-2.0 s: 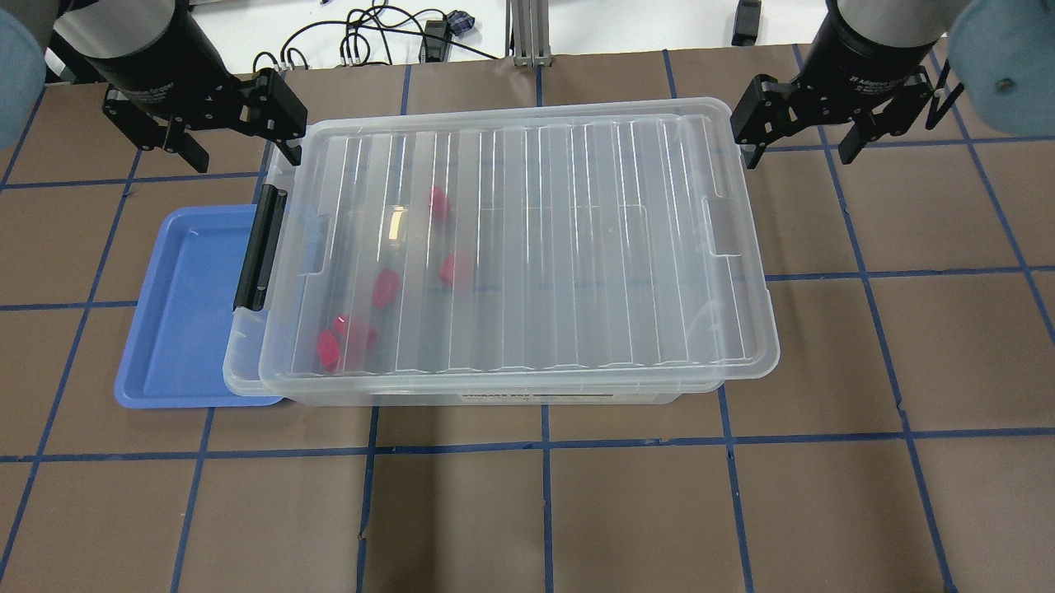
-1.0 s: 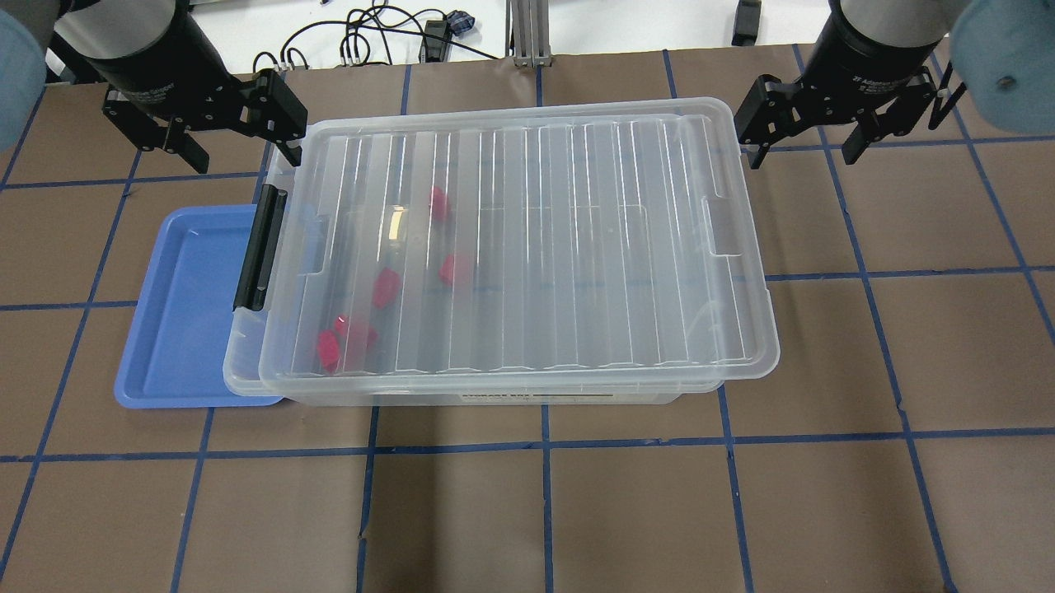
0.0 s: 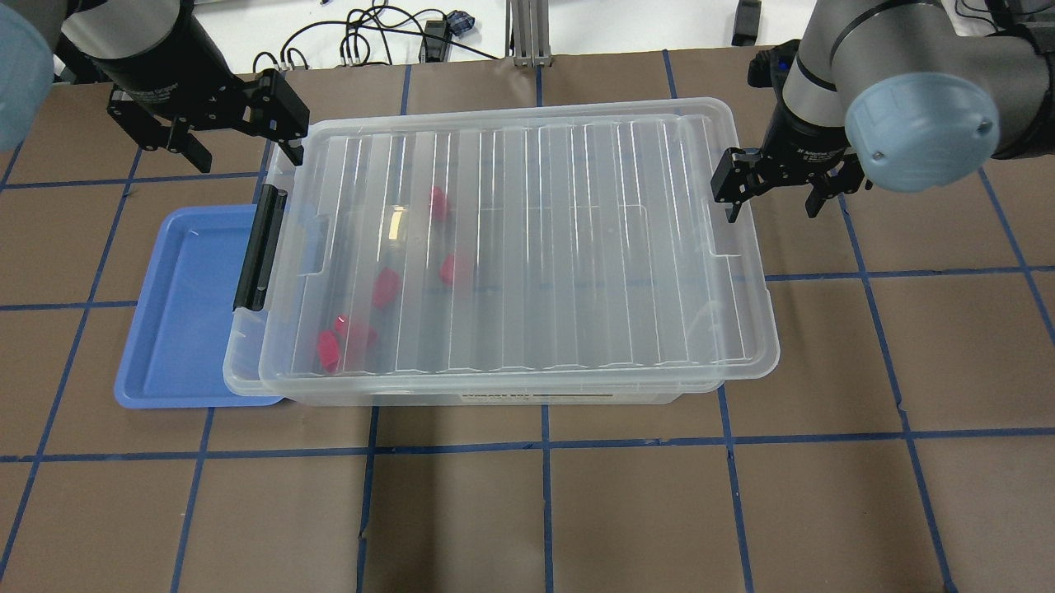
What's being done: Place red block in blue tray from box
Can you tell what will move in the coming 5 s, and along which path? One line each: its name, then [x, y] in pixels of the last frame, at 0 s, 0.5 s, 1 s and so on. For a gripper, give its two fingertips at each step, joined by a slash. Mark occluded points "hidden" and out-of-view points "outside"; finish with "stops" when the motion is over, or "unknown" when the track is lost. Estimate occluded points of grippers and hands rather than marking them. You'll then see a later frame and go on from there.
clear plastic box lid: [521, 244] [524, 244] [528, 244] [566, 243] [606, 242] [637, 241] [650, 241] [664, 241] [673, 241] stops
robot's left gripper: [213, 167]/[297, 159] [219, 175]/[300, 168] [235, 192]/[314, 185] [249, 192]/[325, 185] [266, 199]/[338, 191] [280, 209]/[350, 205] [295, 220]/[363, 218] [309, 239]/[373, 237] [327, 262]/[387, 260] [342, 284]/[399, 277] [347, 286]/[403, 278]
robot's right gripper: [737, 207]/[809, 204] [732, 200]/[802, 197] [743, 203]/[814, 198] [779, 203]/[853, 197] [814, 202]/[889, 199] [847, 202]/[925, 200] [877, 203]/[958, 201] [879, 195]/[961, 193] [815, 143]/[899, 144] [776, 173]/[868, 175] [780, 151]/[873, 153]

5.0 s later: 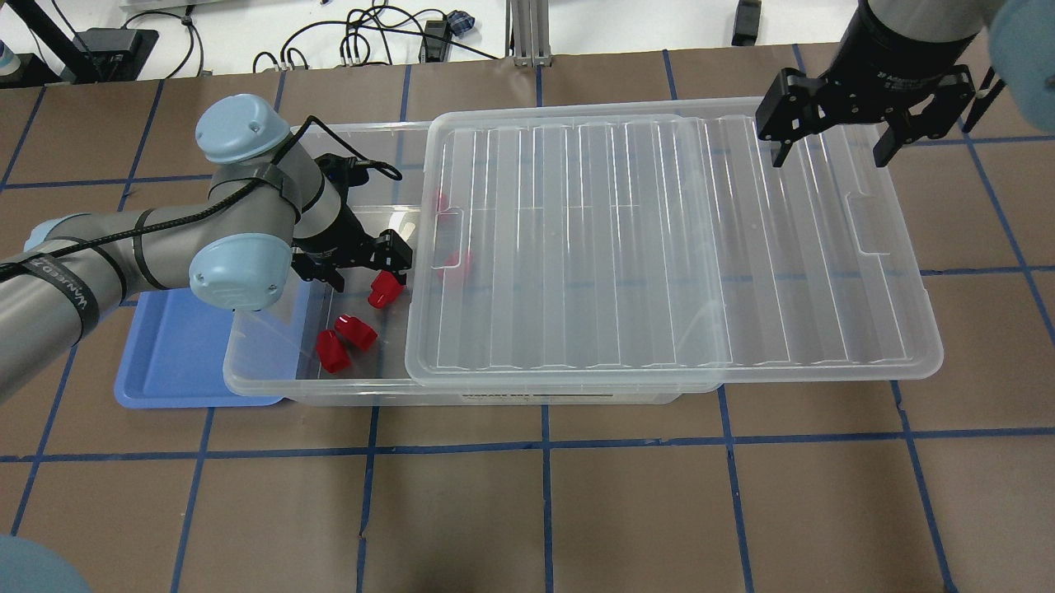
red block: [386, 288] [384, 292] [383, 292] [381, 292] [356, 269] [316, 231] [275, 193] [200, 225] [190, 271] [231, 298] [234, 300]
robot's left gripper: [346, 285]/[403, 278] [348, 288]/[404, 281] [353, 289]/[407, 283] [363, 292]/[407, 286] [373, 280]/[393, 278] [351, 242]/[373, 239] [281, 190]/[305, 186] [171, 214]/[194, 211] [189, 273]/[209, 271] [175, 285]/[210, 283] [147, 257]/[205, 256]

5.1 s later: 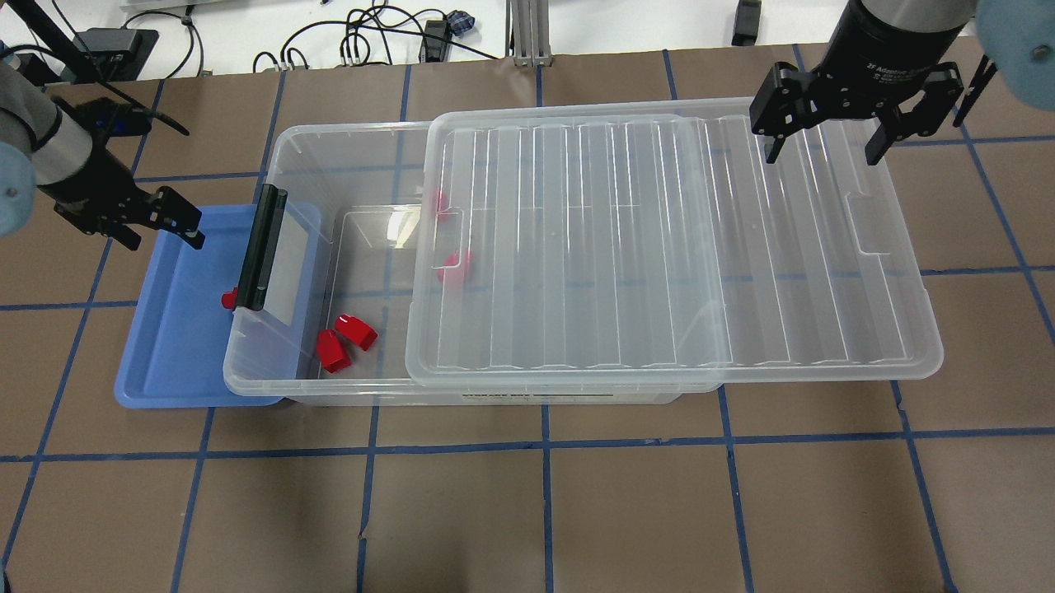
clear plastic box lid: [673, 241] [673, 241] [673, 241] [673, 241] [673, 241] [672, 241] [667, 242] [663, 242] [615, 242] [556, 244] [526, 244]
robot's left gripper: [142, 246]/[201, 244] [168, 187]/[241, 183] [187, 159]/[272, 161] [199, 149]/[286, 145] [186, 202]/[280, 191] [185, 195]/[279, 189] [191, 175]/[283, 170] stops
robot's right gripper: [774, 153]/[866, 156] [780, 153]/[872, 157] [859, 140]/[953, 152] [986, 174]/outside [970, 221]/outside [936, 226]/[1017, 234] [911, 229]/[988, 236] [900, 239]/[976, 243] [856, 228]/[931, 228] [798, 225]/[870, 221] [760, 221]/[831, 215]

